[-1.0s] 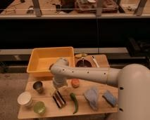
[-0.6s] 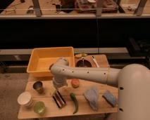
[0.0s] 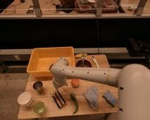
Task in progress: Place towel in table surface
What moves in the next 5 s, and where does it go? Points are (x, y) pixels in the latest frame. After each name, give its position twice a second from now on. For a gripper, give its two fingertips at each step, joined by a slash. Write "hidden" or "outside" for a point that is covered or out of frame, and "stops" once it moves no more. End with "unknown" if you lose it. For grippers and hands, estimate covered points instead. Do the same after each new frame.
grey-blue towel: (92, 98) (92, 98) (92, 98) (92, 98) (92, 98) (92, 98) (92, 98) (92, 98) (94, 100) (93, 100) (94, 93)
robot's right gripper: (65, 86)/(52, 95) (65, 86)/(52, 95) (65, 86)/(52, 95) (70, 85)/(56, 93) (85, 86)/(70, 93) (95, 87)/(80, 93) (96, 87)/(81, 93) (97, 89)/(83, 95) (94, 93)/(87, 95) (90, 94)/(89, 94) (91, 87)/(90, 88)

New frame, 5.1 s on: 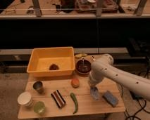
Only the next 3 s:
grey-blue towel: (94, 92) (94, 88) (94, 85) (92, 89) (90, 94) (89, 96) (90, 96)
robot's right gripper: (92, 85)/(91, 85) (95, 76)/(94, 76) (92, 76)/(91, 76) (88, 84)/(87, 85) (87, 89)/(84, 91) (91, 87)/(80, 91) (93, 86)/(80, 92)

